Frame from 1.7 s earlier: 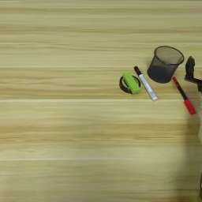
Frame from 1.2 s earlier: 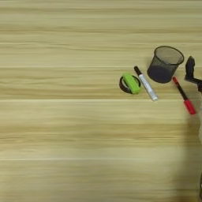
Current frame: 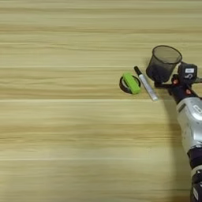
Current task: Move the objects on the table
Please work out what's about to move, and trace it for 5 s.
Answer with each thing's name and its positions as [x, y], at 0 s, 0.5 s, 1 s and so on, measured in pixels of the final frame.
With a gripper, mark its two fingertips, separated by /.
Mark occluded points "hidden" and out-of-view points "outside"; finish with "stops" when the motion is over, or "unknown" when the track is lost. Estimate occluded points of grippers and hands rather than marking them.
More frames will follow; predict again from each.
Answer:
black mesh pen holder: [164, 64] [162, 63] [160, 62] [157, 62] [154, 61] [151, 61] [148, 60] [146, 57] [138, 52] [108, 64] [95, 69]
black robot gripper: [154, 66]/[182, 62] [152, 65]/[179, 61] [149, 64]/[176, 59] [146, 64]/[173, 58] [141, 64]/[167, 57] [137, 64]/[163, 56] [137, 62]/[160, 55] [136, 59]/[157, 53] [127, 55]/[148, 48] [98, 68]/[118, 57] [91, 75]/[110, 63]

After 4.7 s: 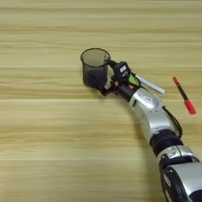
black mesh pen holder: [96, 68] [95, 70] [94, 71] stops
green rectangular block: [132, 83] [132, 83] [132, 83] [132, 83] [132, 83] [132, 83] [131, 83] [131, 83] [134, 79] [153, 66] [157, 70]
black robot gripper: [87, 73]/[105, 60] [94, 77]/[113, 65] [100, 82]/[121, 69] [106, 84]/[128, 73] [111, 84]/[135, 75] [116, 85]/[141, 78] [119, 84]/[137, 79] [122, 83]/[134, 79] [126, 79]/[137, 75] [147, 66]/[157, 63] [151, 70]/[161, 68]

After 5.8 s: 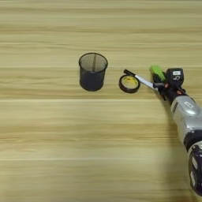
black tape roll with yellow core: [130, 84] [130, 84] [130, 84] [130, 84] [129, 84] [129, 84] [128, 84] [127, 84] [127, 84] [127, 84] [123, 87]
black robot gripper: [153, 74]/[162, 72] [151, 70]/[165, 68] [150, 67]/[168, 65] [129, 72]/[153, 67] [115, 82]/[140, 75] [115, 85]/[139, 78] [116, 85]/[138, 79] [117, 86]/[137, 80] [117, 86]/[136, 80] [117, 86]/[136, 80] [114, 89]/[132, 83]

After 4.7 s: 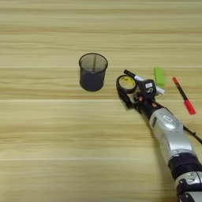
white marker with black cap: [144, 82] [144, 82] [144, 82] [144, 82] [144, 82] [144, 82] [144, 82] [144, 82] [144, 82] [143, 82] [140, 84]
black tape roll with yellow core: [127, 84] [121, 90] [116, 95] [105, 103] stops
black robot gripper: [117, 86]/[135, 80] [112, 92]/[131, 85] [106, 97]/[126, 89] [96, 106]/[114, 96] [95, 106]/[119, 92] [123, 90]/[149, 78] [134, 91]/[160, 82] [141, 90]/[166, 85] [141, 89]/[166, 84] [141, 89]/[160, 85] [143, 89]/[155, 86]

